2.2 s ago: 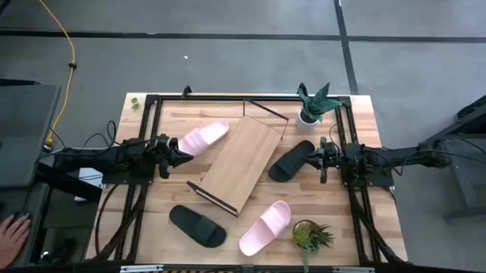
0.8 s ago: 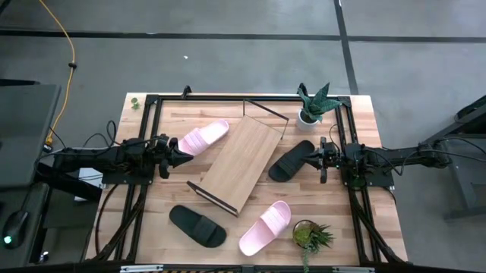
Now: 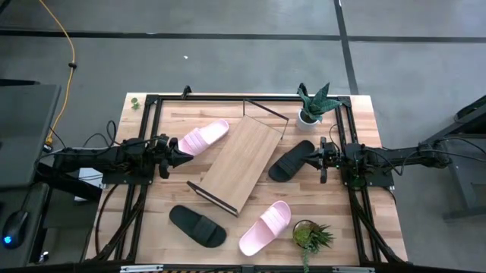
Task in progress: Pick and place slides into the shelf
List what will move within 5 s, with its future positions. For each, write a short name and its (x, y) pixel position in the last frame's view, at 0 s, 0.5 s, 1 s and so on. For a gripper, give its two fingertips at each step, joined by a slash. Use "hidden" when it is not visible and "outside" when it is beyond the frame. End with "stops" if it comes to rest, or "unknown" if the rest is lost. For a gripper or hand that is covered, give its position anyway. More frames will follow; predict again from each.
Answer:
robot's right gripper: (300, 158)/(300, 158) (300, 158)/(300, 158) (300, 158)/(300, 158) (300, 158)/(300, 158) (300, 157)/(300, 157) (304, 154)/(304, 154) (305, 160)/(307, 160) (301, 160)/(304, 159) (296, 161)/(299, 159) (291, 164)/(294, 163) (290, 168)/(292, 166)

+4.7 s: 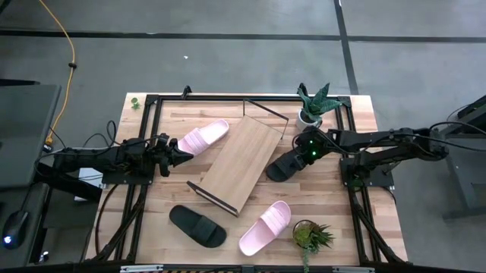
black slide sandal: (290, 162) (289, 162) (289, 163) (287, 163) (285, 163) (283, 161) (280, 159) (271, 158) (254, 159) (238, 167) (229, 175)
robot's right gripper: (289, 166)/(292, 165) (290, 167)/(291, 167) (291, 170)/(291, 170) (291, 168)/(291, 168) (284, 164)/(284, 164) (284, 163)/(284, 163) (279, 162)/(279, 162) (271, 156)/(271, 156) (252, 156)/(252, 156) (231, 167)/(231, 167) (226, 173)/(226, 173)

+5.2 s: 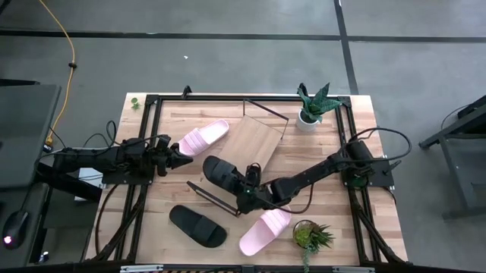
black slide sandal: (228, 177) (229, 182) (227, 185) (226, 188) (226, 188) (226, 189) stops
robot's right gripper: (224, 176)/(224, 176) (226, 180)/(226, 180) (224, 182)/(224, 182) (221, 185)/(221, 185) (220, 186)/(220, 186) (217, 184)/(219, 185) (217, 186)/(219, 187) stops

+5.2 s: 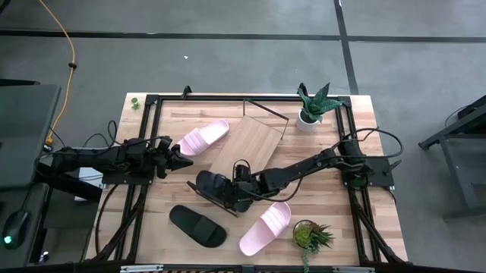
robot's left gripper: (193, 164)/(193, 164) (194, 167)/(194, 167) (194, 166)/(194, 166) (193, 164)/(193, 164) (180, 162)/(180, 162) (178, 155)/(178, 155) (178, 155)/(178, 155) (179, 155)/(179, 155) (171, 181)/(171, 181) (167, 192)/(167, 192) (173, 206)/(173, 206)
robot's right gripper: (219, 189)/(222, 190) (222, 182)/(225, 182) (245, 162)/(249, 161) (259, 166)/(263, 164) (266, 154)/(270, 152) (277, 144)/(280, 140) (292, 170)/(295, 167) (283, 191)/(285, 189) (279, 190)/(281, 189) stops

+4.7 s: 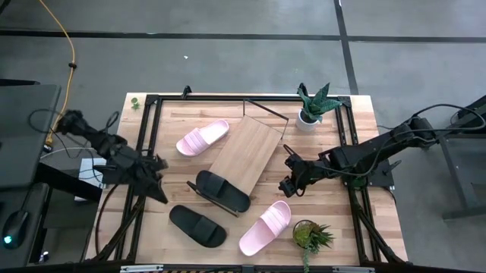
black slide sandal: (197, 226) (197, 226) (197, 226) (197, 226) (197, 226) (197, 226) (198, 235) (198, 246) (197, 241) (195, 212) (192, 183)
robot's left gripper: (167, 203)/(167, 203) (176, 210)/(176, 210) (187, 224)/(188, 227) (191, 227)/(195, 230) (199, 226)/(203, 230) (201, 231)/(203, 233) (202, 233)/(202, 234) (199, 249)/(199, 250) (198, 258)/(198, 258) (194, 245)/(194, 245) (190, 194)/(190, 194)

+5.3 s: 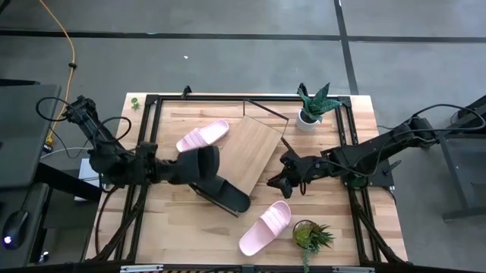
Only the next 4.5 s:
black slide sandal: (191, 166) (202, 145) (213, 124) (225, 119) (232, 117) (238, 115) (241, 116) (245, 114) (244, 113) (255, 102)
robot's left gripper: (186, 167)/(185, 167) (195, 135)/(195, 135) (208, 123)/(208, 123) (220, 118)/(220, 118) (230, 118)/(230, 118) (232, 120)/(232, 120) (238, 121)/(238, 121) (241, 121)/(241, 121) stops
robot's right gripper: (267, 184)/(268, 182) (257, 166)/(258, 162) (257, 149)/(259, 142) (243, 147)/(247, 140) (235, 147)/(239, 139) (234, 139)/(238, 132) (235, 135)/(239, 129) (234, 131)/(238, 125) (236, 129)/(237, 127) (246, 117)/(248, 115)

